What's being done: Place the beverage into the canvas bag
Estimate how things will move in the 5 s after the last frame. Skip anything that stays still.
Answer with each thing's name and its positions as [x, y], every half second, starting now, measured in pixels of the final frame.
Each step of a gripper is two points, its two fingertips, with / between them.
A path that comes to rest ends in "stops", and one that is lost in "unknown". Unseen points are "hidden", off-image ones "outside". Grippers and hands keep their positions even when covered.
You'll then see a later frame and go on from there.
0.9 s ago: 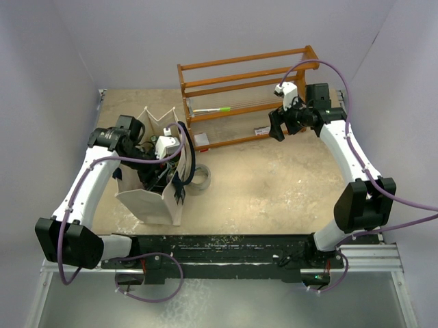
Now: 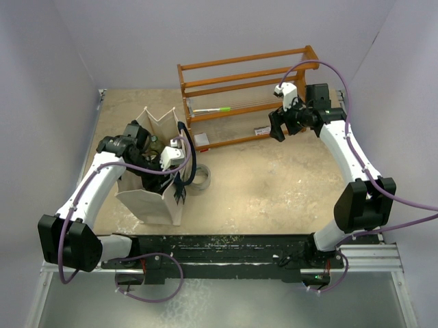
robot's left gripper: [166, 183]/[170, 197] [168, 186]/[170, 201] [169, 188]/[171, 203] [169, 189]/[171, 203] [169, 188]/[171, 204] [167, 187]/[170, 205] [163, 183]/[167, 203] [160, 174]/[164, 196] [151, 145]/[160, 168] [92, 95]/[122, 105] [76, 87]/[110, 93]
robot's right gripper: [271, 134]/[286, 122] [271, 136]/[287, 123] [272, 136]/[288, 123] [272, 137]/[288, 125] [272, 137]/[288, 125] [272, 138]/[287, 125] [271, 139]/[287, 127] [271, 139]/[287, 126] [271, 136]/[287, 124] [281, 122]/[304, 114] [317, 94]/[346, 90]

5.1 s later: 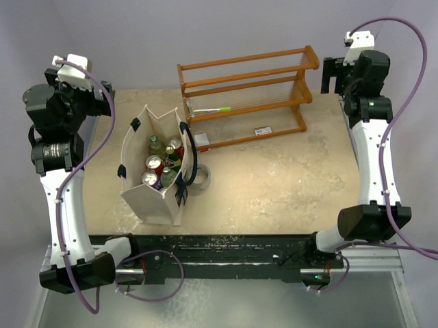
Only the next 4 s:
robot's left gripper: [80, 82]/[113, 89] [88, 87]/[119, 94] [88, 100]/[120, 107] [98, 113]/[127, 119] [105, 111]/[133, 119] [109, 115]/[137, 124] [105, 115]/[135, 124] [94, 116]/[125, 123] [92, 119]/[124, 125]
robot's right gripper: [327, 79]/[358, 76] [322, 95]/[354, 90] [323, 115]/[356, 111] [320, 124]/[351, 121] [325, 130]/[357, 129] [329, 132]/[363, 131] [330, 134]/[364, 133] [334, 137]/[369, 137] [332, 137]/[367, 136]

